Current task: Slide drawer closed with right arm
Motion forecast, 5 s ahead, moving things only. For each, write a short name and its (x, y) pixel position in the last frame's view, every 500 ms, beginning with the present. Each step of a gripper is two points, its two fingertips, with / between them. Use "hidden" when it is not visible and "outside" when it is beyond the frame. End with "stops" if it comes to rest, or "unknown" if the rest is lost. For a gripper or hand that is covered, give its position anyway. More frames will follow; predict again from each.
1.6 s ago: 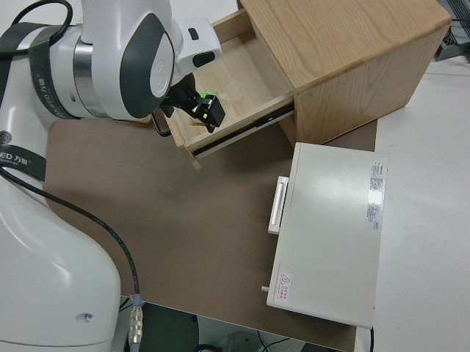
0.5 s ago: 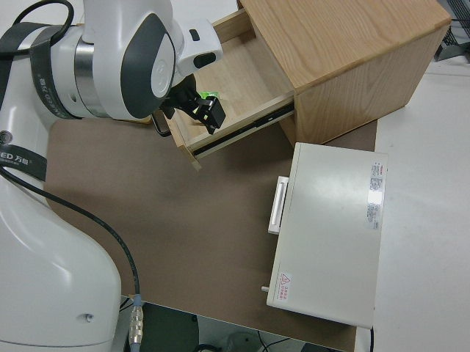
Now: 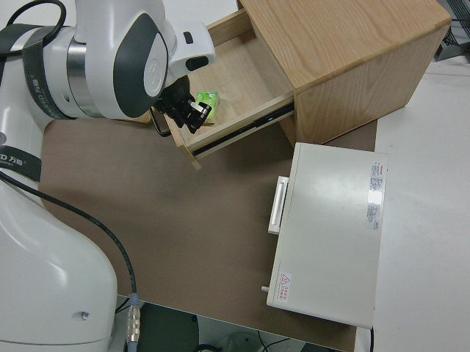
wooden drawer with black handle: (219, 85) (219, 85) (219, 85) (219, 85) (219, 85) (219, 85) (219, 85) (219, 85) (219, 85) (225, 82) (238, 76)
small green tissue pack: (206, 107) (206, 107) (206, 107) (206, 107) (206, 107) (206, 107) (206, 107) (206, 107) (206, 107) (211, 104) (225, 98)
robot's right gripper: (196, 130)/(183, 125) (182, 129)/(181, 129) (159, 134)/(159, 133) (132, 138)/(132, 137) (110, 145)/(110, 145) (118, 144)/(118, 144) (130, 142)/(130, 142) (142, 136)/(142, 136) (154, 128)/(154, 128) (161, 127)/(161, 127) (176, 120)/(176, 120)

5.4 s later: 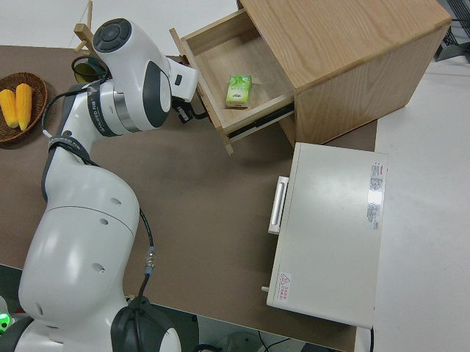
wooden drawer with black handle: (252, 69) (274, 58) (298, 46) (313, 39) (319, 37) stops
small green tissue pack: (239, 91) (261, 80) hidden hidden hidden hidden hidden hidden hidden hidden hidden
robot's right gripper: (191, 113)/(191, 113) (216, 109)/(216, 109) (239, 100)/(239, 100) (263, 97)/(263, 97) (263, 97)/(263, 97) (264, 96)/(264, 96) (259, 91)/(258, 91) (239, 109)/(226, 98) (240, 118)/(208, 102) (228, 133)/(192, 121) (224, 149)/(184, 140)

